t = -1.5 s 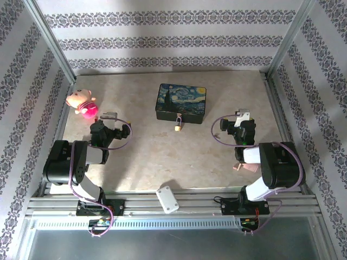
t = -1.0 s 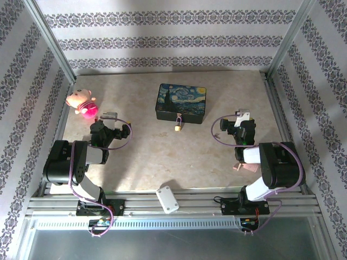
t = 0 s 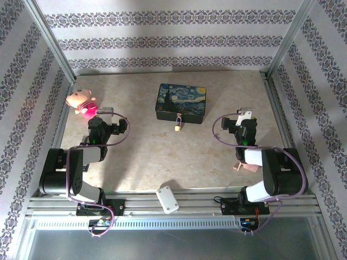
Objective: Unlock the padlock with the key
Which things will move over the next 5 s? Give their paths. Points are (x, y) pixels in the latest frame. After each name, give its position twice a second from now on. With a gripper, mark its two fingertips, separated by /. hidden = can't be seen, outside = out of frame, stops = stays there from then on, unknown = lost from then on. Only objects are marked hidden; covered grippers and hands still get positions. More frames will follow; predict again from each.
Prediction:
small silver key: (216, 136) (216, 136) (216, 136) (216, 136) hidden hidden hidden hidden hidden hidden (177, 105)
robot's left gripper: (105, 116)/(123, 118) (104, 114)/(121, 111) (128, 111)/(142, 106) (134, 112)/(148, 107) (134, 112)/(148, 108) (133, 112)/(147, 107) (133, 112)/(147, 107) (132, 112)/(146, 107) (137, 110)/(151, 109) (166, 113)/(173, 119) (176, 110)/(182, 116)
robot's right gripper: (227, 116)/(246, 117) (230, 109)/(249, 114) (222, 110)/(235, 116) (216, 131)/(226, 135) (212, 137)/(221, 140) (211, 135)/(217, 137) (213, 136)/(216, 137) (215, 134)/(215, 134) (204, 120)/(204, 120) (188, 108)/(188, 108) (181, 102)/(181, 102)

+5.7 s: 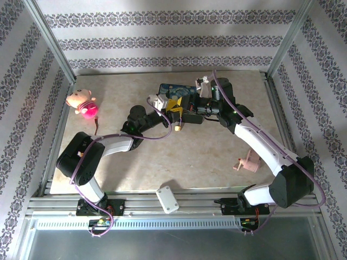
small silver key: (176, 104) (175, 104) (174, 104) (174, 112) (174, 120) (173, 121) (174, 120) (176, 117) (177, 105) (175, 100) (173, 99)
robot's left gripper: (177, 103)/(182, 109) (177, 101)/(180, 105) (178, 104)/(178, 104) (177, 115)/(177, 115) (175, 126)/(175, 126) (174, 127)/(174, 127) (173, 128)/(173, 128) (171, 118)/(174, 131) (157, 100)/(163, 105) (163, 97)/(165, 99) (167, 98)/(169, 100)
robot's right gripper: (178, 103)/(178, 103) (177, 103)/(177, 103) (176, 104)/(176, 104) (187, 106)/(189, 105) (175, 121)/(177, 118) (172, 125)/(174, 122) (171, 124)/(171, 124) (181, 113)/(181, 113) (181, 102)/(181, 102) (181, 96)/(181, 96) (177, 98)/(177, 98)

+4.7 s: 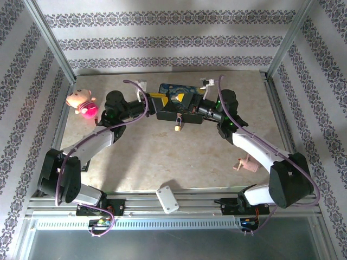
small silver key: (175, 99) (173, 100) (171, 100) (171, 100) (172, 107) (173, 114) (173, 119) (173, 121) (173, 122) (173, 122) (175, 118)
robot's left gripper: (165, 97)/(167, 99) (168, 98)/(170, 100) (170, 100)/(171, 101) (170, 101)/(171, 101) (170, 101)/(170, 101) (167, 107)/(167, 107) (171, 121)/(171, 121) (170, 123)/(170, 123) (170, 123)/(170, 123) (170, 123)/(170, 123) (170, 112)/(173, 120)
robot's right gripper: (179, 96)/(179, 96) (177, 97)/(177, 97) (175, 97)/(175, 97) (174, 98)/(174, 98) (175, 98)/(176, 98) (186, 102)/(189, 99) (174, 119)/(175, 116) (173, 121)/(174, 119) (173, 123)/(174, 121) (173, 122)/(173, 122) (177, 119)/(177, 119)

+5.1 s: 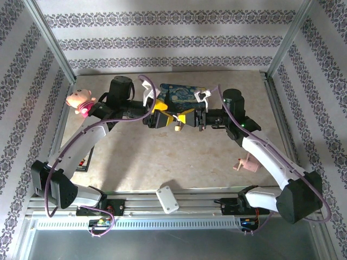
small silver key: (176, 117) (189, 108) hidden hidden hidden hidden hidden hidden hidden hidden hidden
Starry Night tin box: (181, 103) (181, 103) (181, 103) (181, 103) (179, 104) (173, 107) (167, 109) stops
robot's left gripper: (167, 108)/(173, 119) (149, 95)/(165, 100) (149, 106)/(165, 105) (152, 105)/(168, 103) (157, 105)/(171, 103) (149, 113)/(164, 110) (141, 125)/(156, 119) (149, 131)/(164, 126) (164, 129)/(180, 126) (158, 132)/(171, 129) (154, 136)/(169, 133)
robot's right gripper: (179, 117)/(179, 117) (191, 109)/(191, 109) (213, 110)/(213, 110) (215, 105)/(215, 105) (208, 106)/(208, 106) (199, 105)/(199, 105) (195, 108)/(195, 108) (209, 112)/(209, 112) (214, 115)/(214, 115) stops

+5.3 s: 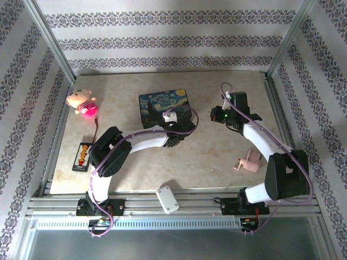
small silver key: hidden hidden hidden hidden hidden hidden hidden hidden (193, 141) (184, 142) (183, 141)
robot's left gripper: (164, 132)/(177, 131) (158, 132)/(171, 132) (158, 133)/(170, 133) (159, 132)/(169, 133) (162, 133)/(171, 134) (162, 133)/(170, 134) (164, 134)/(170, 134) (171, 137)/(176, 136) (173, 136)/(178, 135) (175, 134)/(180, 132) (177, 133)/(181, 130)
robot's right gripper: (212, 113)/(212, 113) (216, 118)/(216, 118) (213, 121)/(213, 121) (211, 121)/(211, 121) (211, 121)/(211, 121) (211, 120)/(211, 120) (211, 121)/(211, 121) (205, 137)/(205, 137) (194, 143)/(194, 143) (184, 143)/(184, 143) (184, 142)/(184, 142)

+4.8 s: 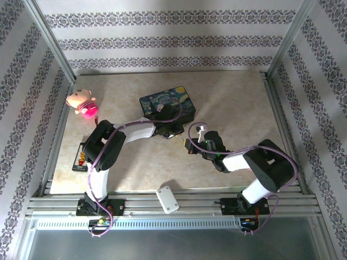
small silver key: (183, 140) (183, 141) (182, 138) (181, 135) (182, 135) (182, 134) (182, 133) (183, 131) stops
robot's left gripper: (176, 133)/(181, 131) (177, 132)/(182, 129) (178, 131)/(182, 128) (178, 131)/(182, 128) (178, 130)/(182, 128) (178, 130)/(182, 127) (179, 129)/(182, 127) (179, 128)/(183, 126) stops
robot's right gripper: (185, 141)/(185, 141) (184, 142)/(184, 142) (184, 139)/(184, 139) (183, 137)/(183, 137) (184, 137)/(184, 137) (183, 135)/(183, 135) (184, 134)/(184, 134) (185, 132)/(185, 132) stops

